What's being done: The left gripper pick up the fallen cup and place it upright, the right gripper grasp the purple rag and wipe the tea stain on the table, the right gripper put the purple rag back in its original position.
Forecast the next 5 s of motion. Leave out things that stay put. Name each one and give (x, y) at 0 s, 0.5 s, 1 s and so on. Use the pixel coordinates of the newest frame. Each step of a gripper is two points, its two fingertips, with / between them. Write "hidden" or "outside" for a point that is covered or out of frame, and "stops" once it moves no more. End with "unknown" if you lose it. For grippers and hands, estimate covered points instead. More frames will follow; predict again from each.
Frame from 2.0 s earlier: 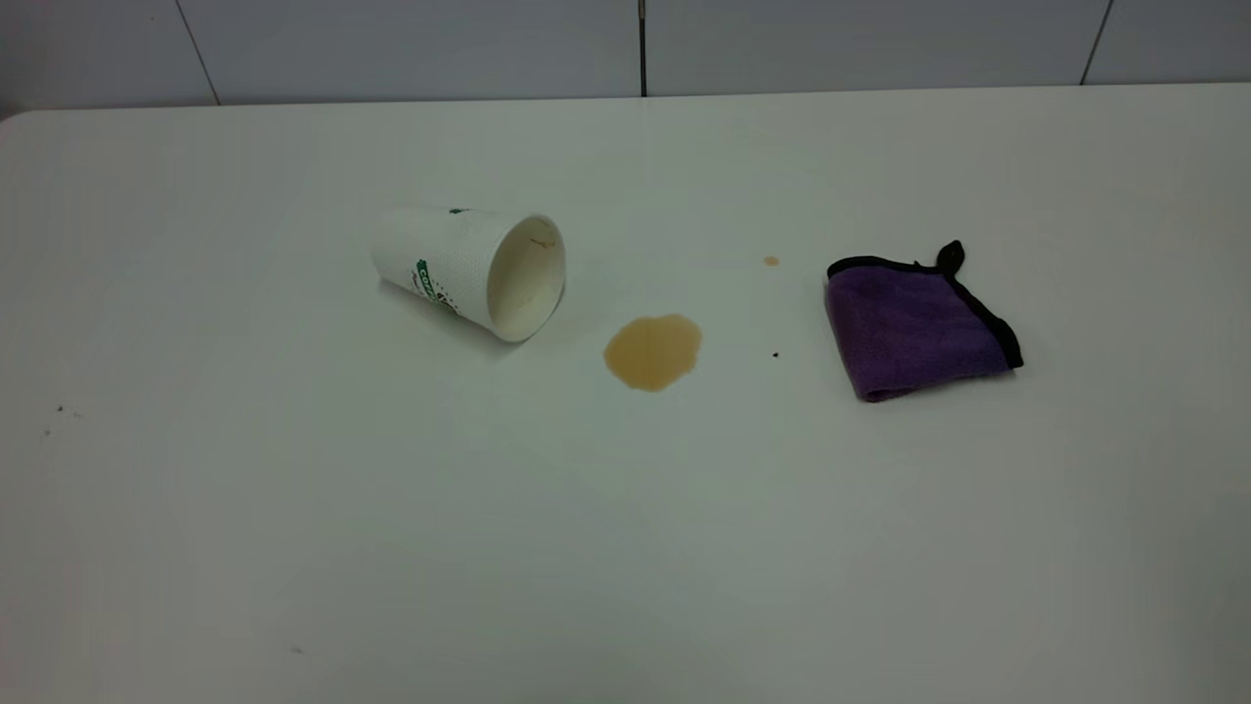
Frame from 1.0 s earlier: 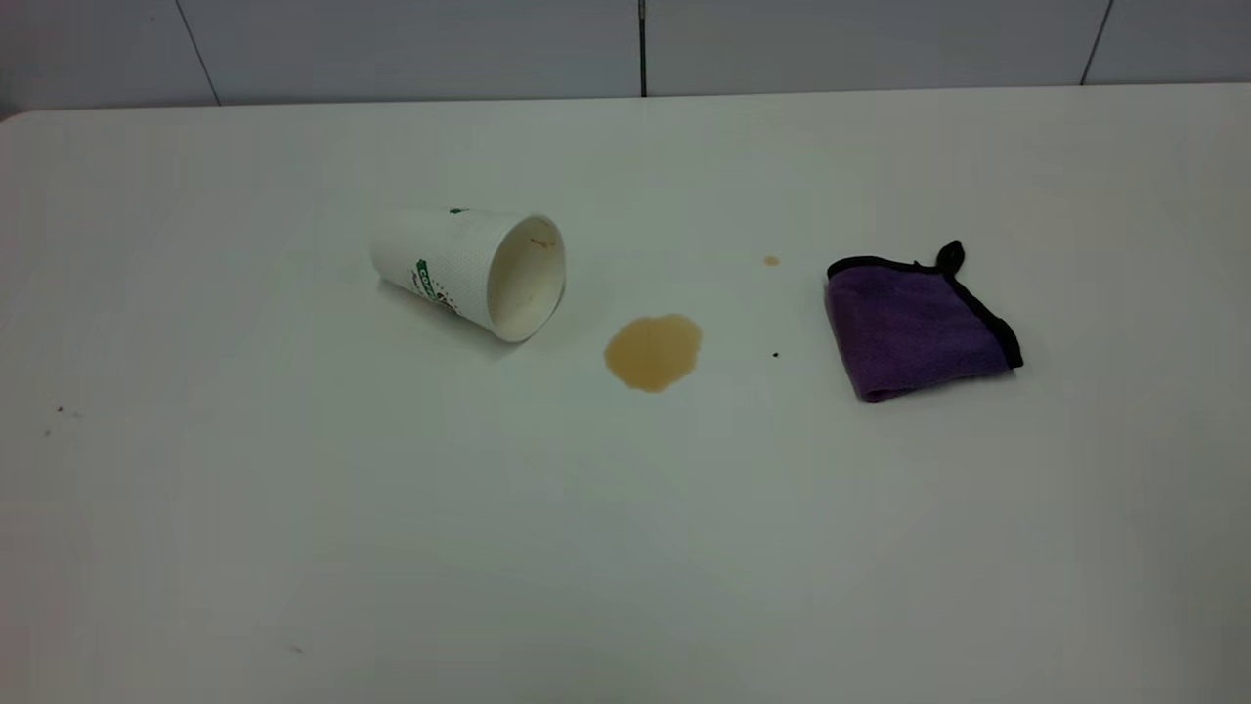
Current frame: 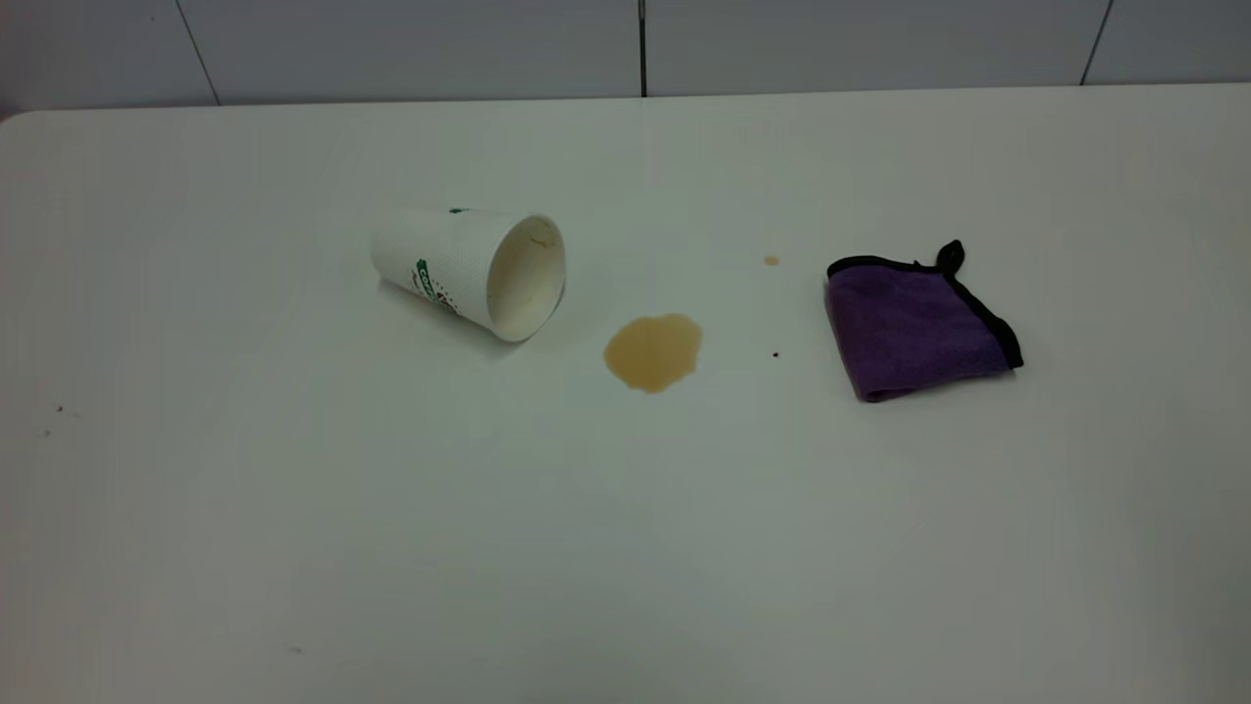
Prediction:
white paper cup: (471, 272) (471, 272) (471, 272) (471, 272) (471, 272) (471, 272) (467, 272) (444, 257) (407, 222) (363, 214) (387, 234)
robot's left gripper: outside outside (137, 157)/(209, 190) (422, 157)/(481, 195) (492, 193)/(544, 234) (471, 190)/(523, 231) (447, 222)/(496, 265) (414, 222)/(422, 230) (351, 162)/(351, 162) (292, 171)/(292, 171) (336, 217)/(336, 217)

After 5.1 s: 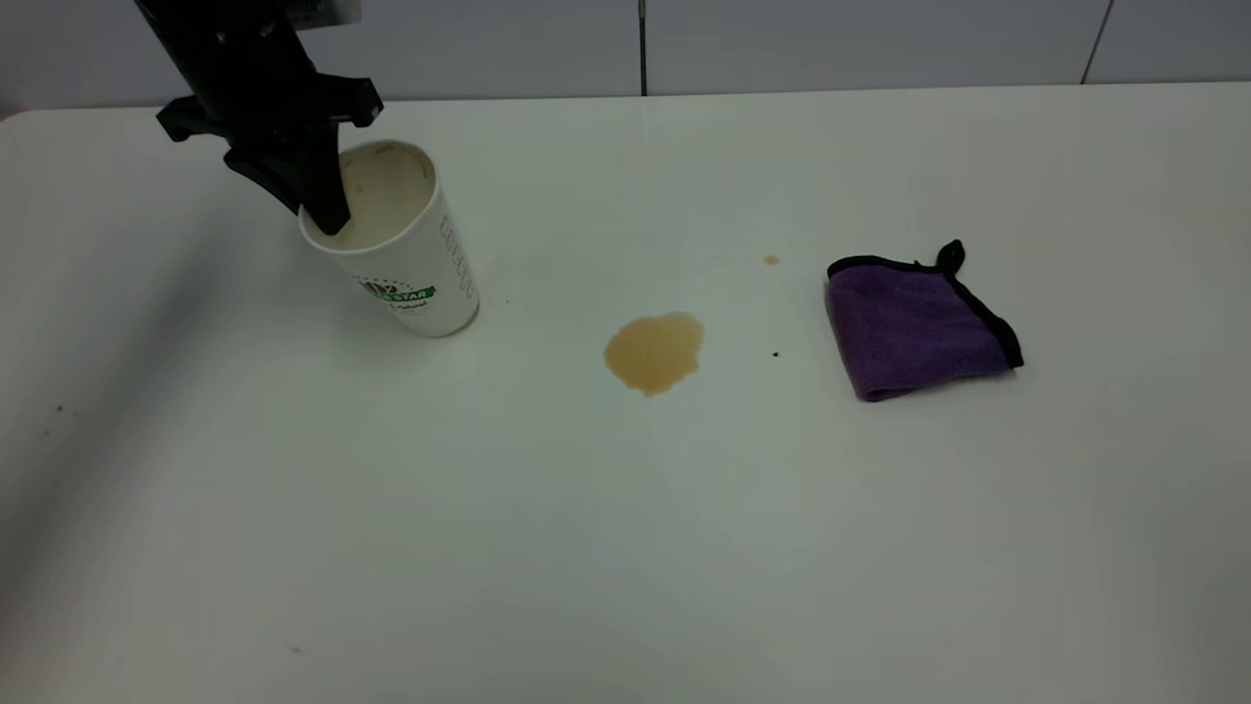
robot's left gripper: (338, 225)/(339, 225) (323, 212)/(359, 212) (305, 83)/(359, 79) outside outside outside outside outside outside outside outside

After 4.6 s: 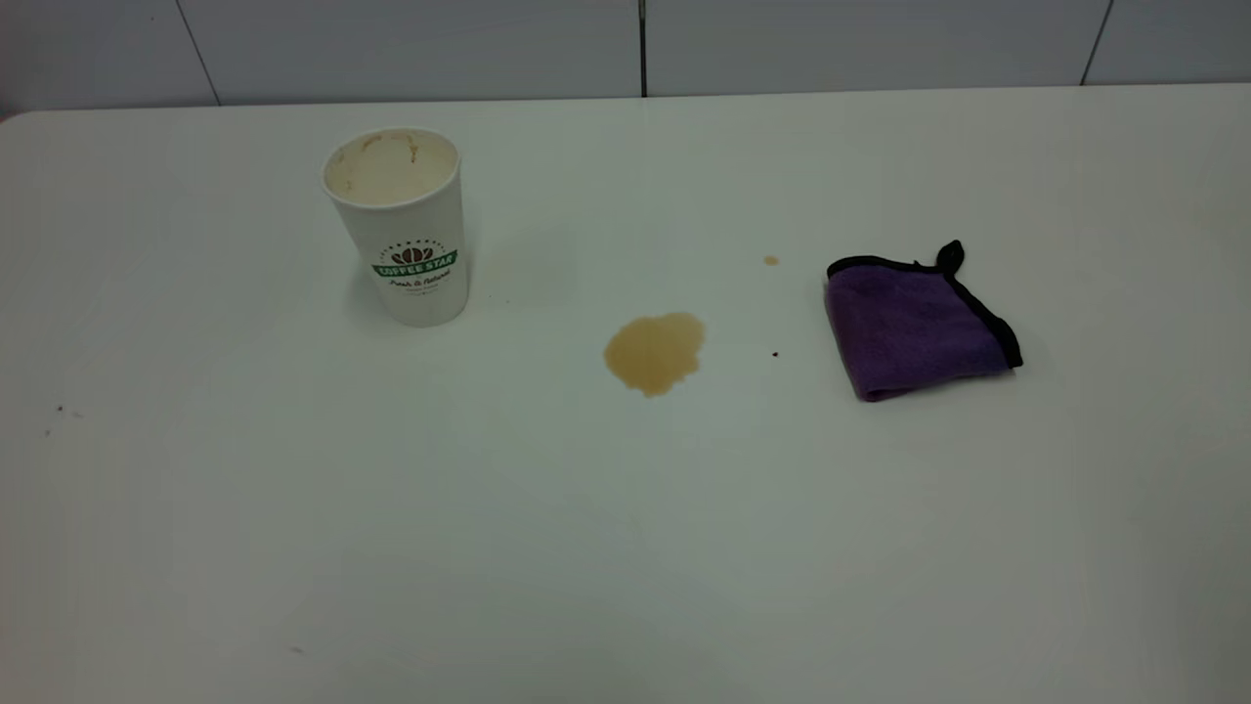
purple rag with black trim: (917, 327) (917, 327) (917, 327) (917, 327) (917, 327) (918, 329) (918, 331) (881, 330) (794, 324) (708, 318) (629, 388)
robot's right gripper: outside outside outside outside (980, 193)/(1052, 182) (875, 237)/(941, 228) (854, 295)/(915, 281) (878, 309)/(882, 308) (799, 254)/(802, 253) (654, 291)/(657, 289) (529, 424)/(532, 422)

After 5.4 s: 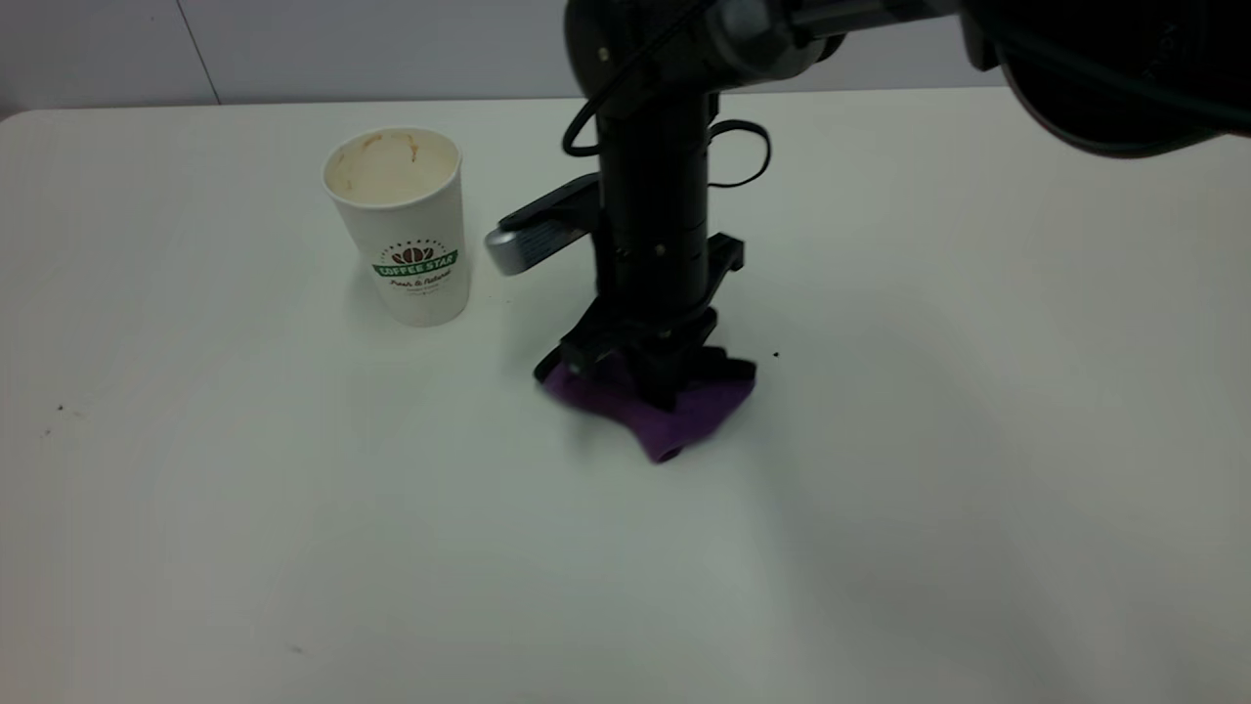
purple rag with black trim: (651, 393) (889, 286) (928, 301) stops
robot's right gripper: (615, 390)/(618, 388) (858, 283)/(861, 282) (892, 300)/(896, 299) (856, 304)/(903, 295) (850, 29)/(911, 21) outside outside outside outside outside outside

